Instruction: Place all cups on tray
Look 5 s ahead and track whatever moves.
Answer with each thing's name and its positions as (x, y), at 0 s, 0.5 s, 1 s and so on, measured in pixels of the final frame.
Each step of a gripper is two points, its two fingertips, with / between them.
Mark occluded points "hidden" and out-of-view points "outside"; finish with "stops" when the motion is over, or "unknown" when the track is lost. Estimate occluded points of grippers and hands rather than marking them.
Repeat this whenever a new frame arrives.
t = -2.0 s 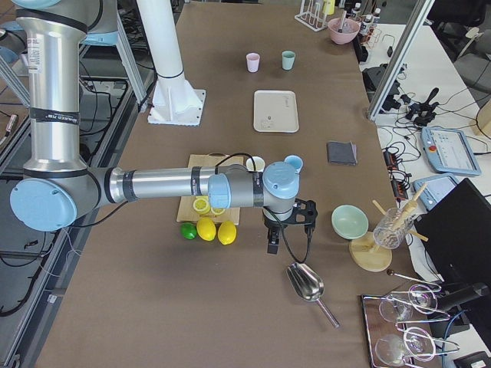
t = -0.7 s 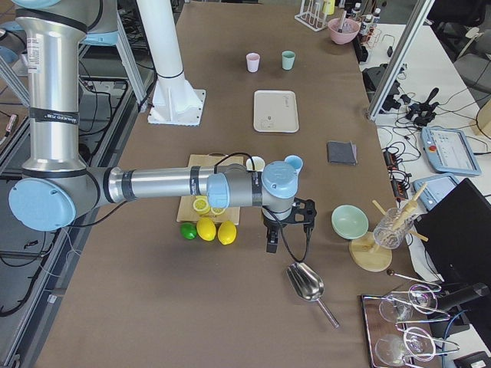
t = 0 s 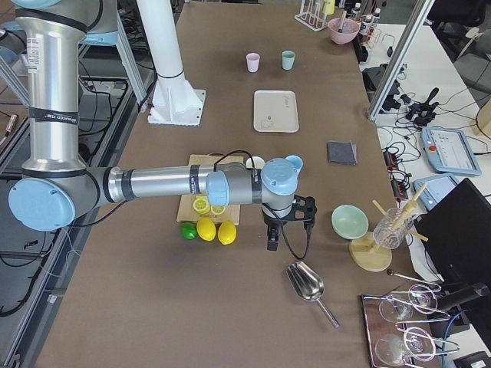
cream white cup: (255, 168) (255, 168) (255, 168) (255, 168) (255, 168) (255, 168) (255, 168) (255, 169) (262, 152) (270, 127) (272, 111)
robot's left gripper: outside outside outside outside outside outside outside outside outside outside (281, 11)/(282, 17)
robot's right gripper: (275, 218)/(273, 245) (274, 218)/(272, 244) (277, 203)/(275, 229) (283, 168)/(280, 190) (274, 152)/(271, 171) (259, 159)/(257, 177) (255, 164)/(252, 182) (253, 169)/(251, 178) (257, 160)/(257, 160) (269, 126)/(269, 127) (270, 113)/(270, 113)

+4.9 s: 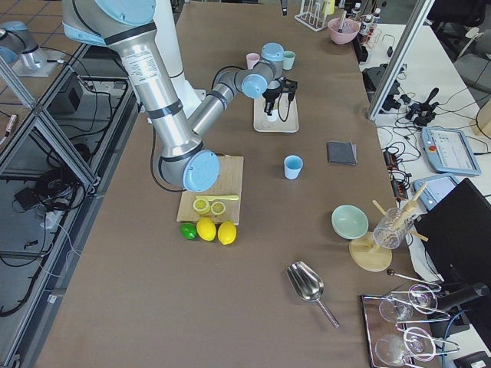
pink cup: (252, 62) (252, 62) (252, 62) (252, 62) (252, 62) (252, 62) (253, 62) (254, 61) (257, 62) (261, 64) (265, 65)
robot's left gripper: (282, 9)/(283, 14) (276, 17)/(277, 23) (269, 20)/(269, 25) (264, 23)/(264, 29) (255, 33)/(255, 40) (253, 43)/(253, 50) (252, 52)/(252, 57) (253, 58)/(253, 58) (256, 52)/(256, 52) (265, 54)/(265, 54) (265, 61)/(265, 61)
robot's right gripper: (270, 114)/(269, 115) (269, 110)/(269, 111) (265, 116)/(265, 116) (268, 112)/(266, 118) (279, 101)/(274, 114) (285, 98)/(280, 113) (290, 104)/(285, 119) (293, 113)/(288, 129) (294, 134)/(292, 150) (297, 156)/(296, 172) (299, 163)/(298, 180)

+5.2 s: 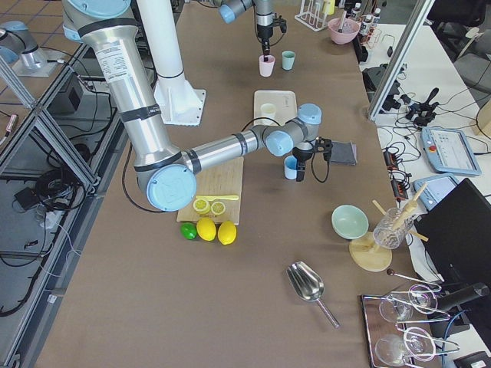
light blue cup: (293, 167) (293, 167) (294, 164) (296, 161) (297, 157) (293, 141) (288, 123) (287, 115) stops
pink cup: (266, 66) (262, 72) (263, 78) (264, 84) (265, 91) hidden hidden (265, 92) stops
robot's left gripper: (264, 62)/(264, 62) (260, 66)/(260, 67) (258, 73)/(258, 73) (261, 80)/(261, 81) (264, 86)/(264, 86) (264, 85)/(265, 89) (267, 69)/(268, 78) (279, 50)/(279, 59) (291, 33)/(289, 42) (293, 29)/(291, 38) (292, 34)/(290, 43)
robot's right gripper: (298, 163)/(297, 179) (293, 165)/(292, 181) (292, 169)/(291, 179) (292, 170)/(292, 174) (296, 163)/(296, 164) (295, 145)/(294, 146) (288, 127)/(288, 128) (285, 118)/(285, 119) (289, 117)/(289, 118) (286, 117)/(286, 117) (285, 113)/(285, 114)

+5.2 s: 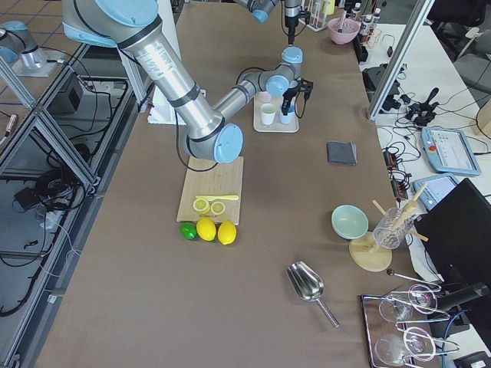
mint green cup: hidden hidden (288, 60) (287, 63) (287, 73) (286, 83) (286, 89) (286, 91) stops
robot's left gripper: (291, 40)/(289, 48) (288, 48)/(287, 56) (285, 57)/(284, 60) (289, 57)/(288, 57) (287, 69)/(287, 69) (283, 82)/(283, 82) (285, 88)/(285, 89) (283, 89)/(283, 92) (287, 73)/(288, 81) (292, 40)/(291, 48) (297, 10)/(299, 16)
robot's right gripper: (287, 108)/(285, 114) (296, 97)/(291, 111) (303, 93)/(298, 107) (304, 102)/(300, 117) (305, 125)/(303, 141) (303, 140)/(301, 156) (301, 147)/(300, 163) (301, 152)/(300, 168) (298, 162)/(299, 180) (286, 186)/(287, 207) (272, 217)/(273, 241)

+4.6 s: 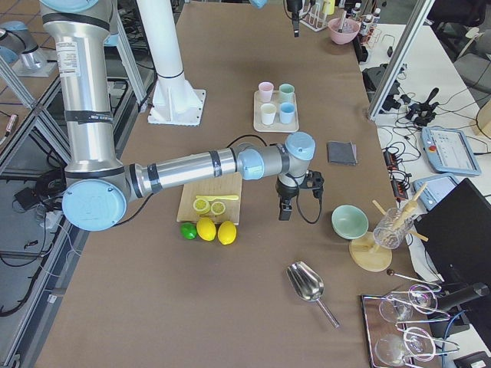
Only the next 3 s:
robot's left gripper: (294, 31)/(294, 39) (296, 5)/(299, 11) outside/(292, 1) outside outside stops
robot's right gripper: (282, 195)/(283, 216) (269, 224)/(270, 249) (258, 242)/(258, 269) (257, 244)/(255, 272) (263, 241)/(261, 268) (264, 238)/(263, 266) (265, 237)/(264, 264)

